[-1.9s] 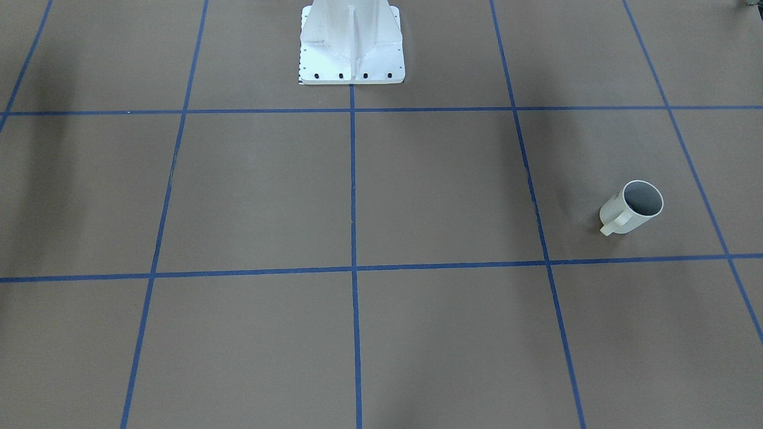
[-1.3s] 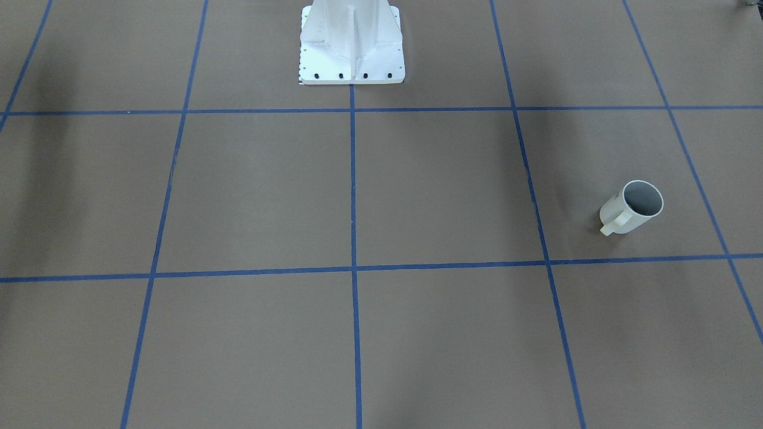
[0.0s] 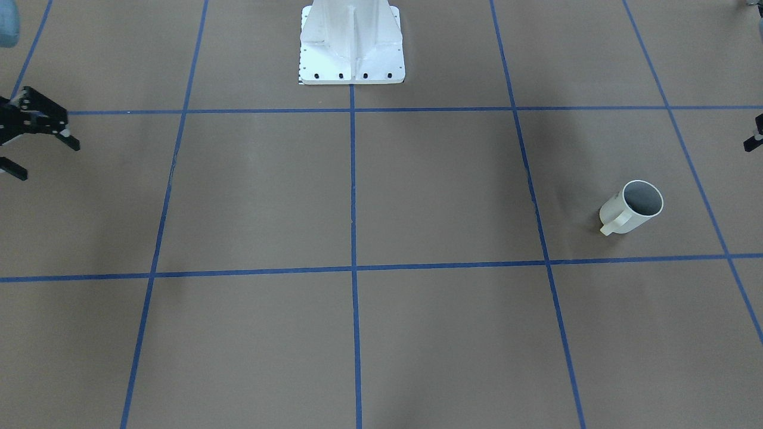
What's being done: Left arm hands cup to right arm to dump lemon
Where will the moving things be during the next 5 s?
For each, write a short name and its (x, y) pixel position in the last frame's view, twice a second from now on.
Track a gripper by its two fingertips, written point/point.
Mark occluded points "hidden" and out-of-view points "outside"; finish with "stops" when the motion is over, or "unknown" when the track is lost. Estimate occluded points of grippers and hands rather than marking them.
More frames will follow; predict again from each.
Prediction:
white mug: (631, 207) (631, 207) (631, 207) (631, 207) (630, 206) (627, 203) (618, 206) (581, 224) (480, 194) (407, 170) (386, 155)
robot's left gripper: outside/(749, 149) (743, 177)/(699, 168) (700, 187)/(659, 184) (688, 196)/(651, 193) (662, 202)/(642, 201) (651, 202)/(650, 202) (646, 194)/(644, 194) (597, 206)/(596, 207) (480, 181)/(479, 182) (413, 141)/(412, 142) (389, 125)/(388, 127)
robot's right gripper: (77, 149)/(29, 176) (169, 155)/(121, 176) (185, 155)/(138, 175) (186, 155)/(138, 175) (186, 156)/(139, 176) (195, 154)/(148, 176) (228, 157)/(185, 186) (294, 154)/(259, 189) (343, 148)/(305, 176) (361, 133)/(320, 156) (365, 126)/(324, 148)

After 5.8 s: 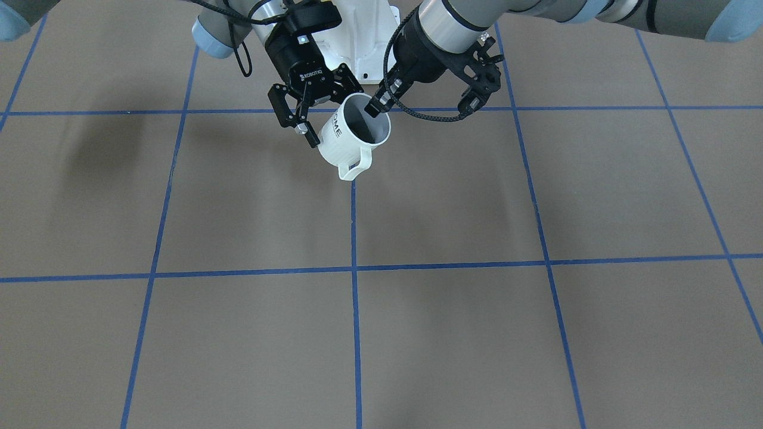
white mug: (353, 132) (346, 126) (339, 119) (331, 125) (323, 130) (305, 147) (258, 175) (171, 178) (83, 181) (15, 166) (0, 141)
yellow-green lemon: hidden hidden hidden hidden hidden (301, 152) (256, 179) (173, 180) (89, 182) (36, 182) hidden
robot's left gripper: (371, 112)/(371, 113) (361, 103)/(360, 104) (356, 99)/(355, 101) (356, 94)/(348, 101) (402, 105)/(371, 129) (474, 134)/(443, 154) (573, 168)/(537, 176) (677, 188)/(630, 182) (732, 192)/(680, 182) stops
robot's right gripper: (360, 128)/(319, 146) (358, 130)/(318, 146) (359, 129)/(318, 145) (358, 131)/(321, 145) (349, 137)/(313, 151) (322, 157)/(284, 170) (289, 193)/(247, 210) (220, 216)/(168, 239) (137, 207)/(80, 229) (43, 171)/outside outside

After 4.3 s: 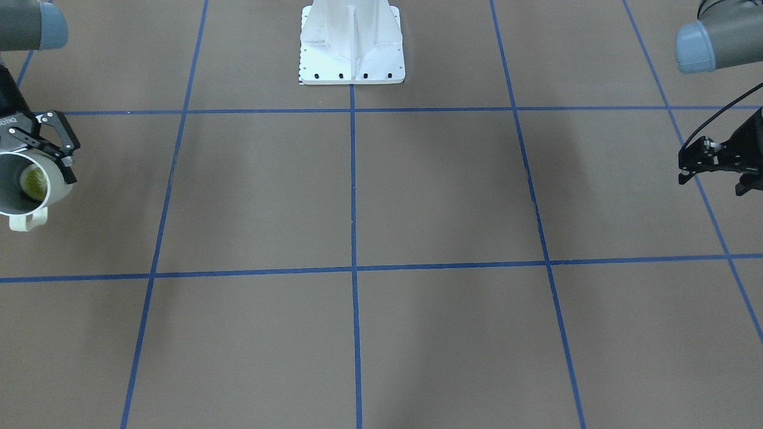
white mug: (26, 184) (0, 141) hidden hidden hidden hidden hidden hidden hidden hidden hidden
robot's right gripper: (74, 187)/(18, 206) outside outside outside outside outside outside outside outside outside outside

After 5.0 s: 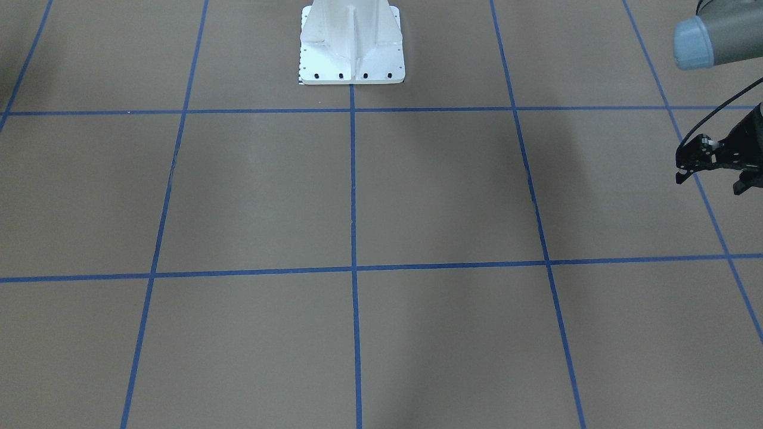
white mug: hidden hidden hidden hidden hidden hidden hidden (67, 240) (147, 233) (248, 226) (332, 218)
robot's left gripper: (732, 191)/(679, 181) (732, 191)/(679, 181) (732, 192)/(680, 182) (732, 192)/(680, 181) (732, 191)/(680, 181) (731, 190)/(680, 180) (716, 188)/(667, 179) (675, 185)/(629, 176) (580, 173)/(537, 167) (528, 166)/(485, 169) (468, 185)/(426, 195)
robot's right gripper: outside outside outside outside outside outside outside (91, 223)/(43, 257) (190, 248)/(142, 276) (296, 239)/(250, 258) (359, 228)/(316, 244)

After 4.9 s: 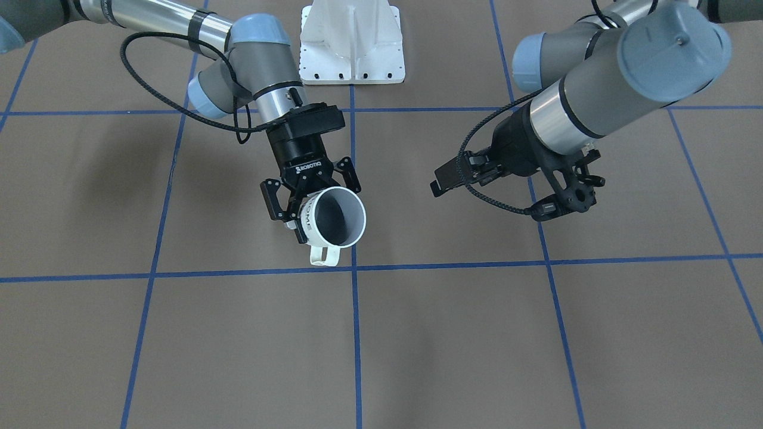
white mug: (329, 219) (341, 213) (354, 206) (365, 200) (371, 194) (373, 191) (373, 191) (373, 191) (374, 193) (383, 205) (393, 216)
robot's left gripper: (478, 181)/(436, 189) (448, 190)/(407, 201) (427, 190)/(402, 197) (419, 188)/(395, 193) (410, 186)/(392, 189) (403, 185)/(391, 187) (401, 185)/(392, 187) (397, 185)/(395, 186) (397, 185)/(395, 186) (399, 190)/(397, 191) (414, 208)/(412, 209)
robot's right gripper: (349, 227)/(305, 243) (374, 226)/(333, 240) (378, 217)/(337, 229) (382, 211)/(342, 222) (386, 205)/(347, 215) (389, 203)/(349, 213) (390, 202)/(350, 212) (391, 193)/(346, 205) (388, 180)/(343, 192) (388, 136)/(343, 150) (369, 141)/(320, 161)

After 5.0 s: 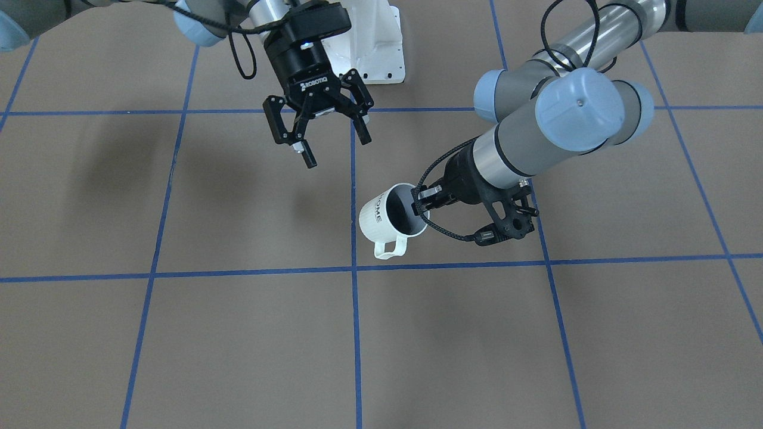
white mug: (393, 217) (473, 213) (553, 209) (595, 208) (620, 209) (643, 210) stops
robot's left gripper: (417, 209)/(415, 210) (470, 216)/(469, 216) (567, 209)/(565, 209) (645, 201)/(643, 200) (670, 205)/(668, 205) (672, 206)/(667, 206) (684, 206)/(655, 201) (747, 199)/(701, 188) outside outside outside
robot's right gripper: (364, 146)/(315, 167) (281, 201)/(224, 225) (188, 237)/(125, 259) (105, 246)/(38, 263) (10, 252)/outside outside outside outside outside outside outside

